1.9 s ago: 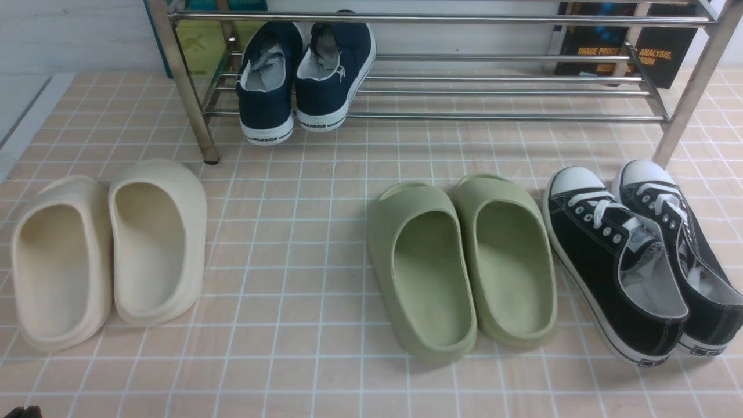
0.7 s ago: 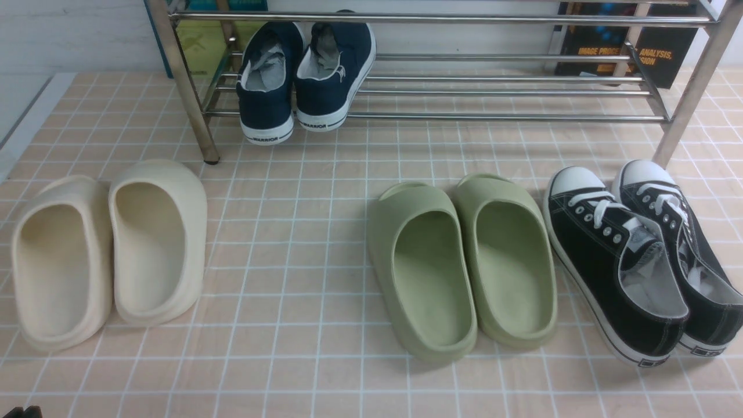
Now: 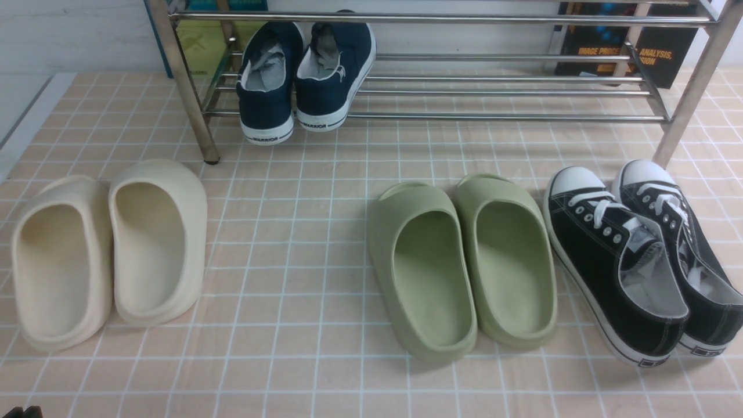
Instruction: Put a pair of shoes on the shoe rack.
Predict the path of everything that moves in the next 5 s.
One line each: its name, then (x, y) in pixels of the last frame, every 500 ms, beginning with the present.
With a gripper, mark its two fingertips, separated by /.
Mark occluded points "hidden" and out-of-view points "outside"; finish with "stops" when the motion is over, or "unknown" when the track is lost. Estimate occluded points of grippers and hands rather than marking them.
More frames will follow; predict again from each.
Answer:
black canvas sneaker: (614, 265) (614, 265) (614, 265) (614, 265) (614, 265) (614, 265) (614, 265) (614, 265) (597, 188) (570, 122) (533, 87)
right gripper: outside outside outside outside outside outside (643, 280)/(678, 290) (591, 319)/(640, 309) (578, 229)/(618, 222) (549, 154)/(584, 149) (504, 117)/(539, 111)

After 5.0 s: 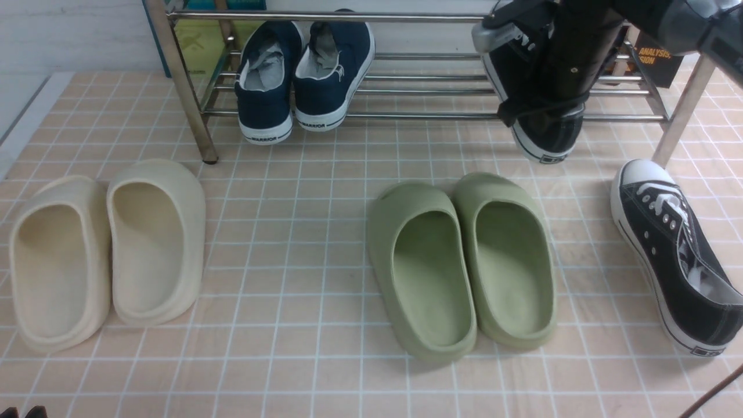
black canvas sneaker: (678, 258) (678, 258) (678, 258) (678, 258) (678, 258) (678, 258) (678, 258) (678, 258) (678, 260) (664, 177) (646, 113)
right gripper: (504, 117)/(539, 111) (511, 104)/(549, 100) (535, 74)/(571, 78) (534, 114)/(567, 118) (556, 150)/(587, 159) (612, 182)/(645, 198) (668, 214)/(702, 237) (648, 268)/(703, 278) (635, 287)/(695, 290) (630, 216)/(682, 214) (607, 152)/(657, 148)

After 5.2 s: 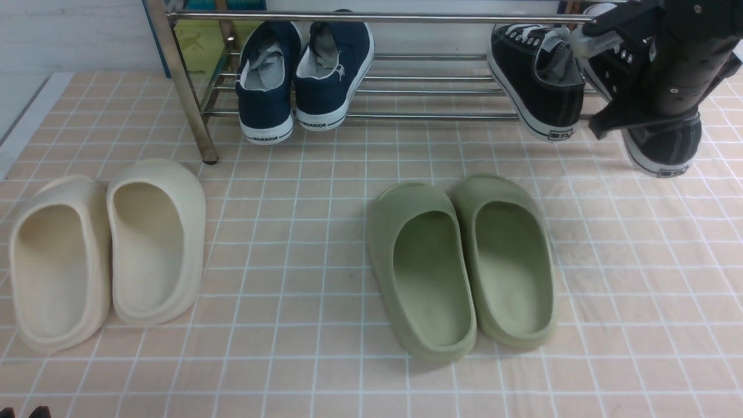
black canvas sneaker: (639, 91) (613, 74) (601, 75) (608, 81) stops
right gripper: (596, 130)/(646, 124) (569, 113)/(616, 109) (565, 120)/(607, 112) (576, 117)/(620, 107) (605, 75)/(639, 81) outside outside outside outside outside outside

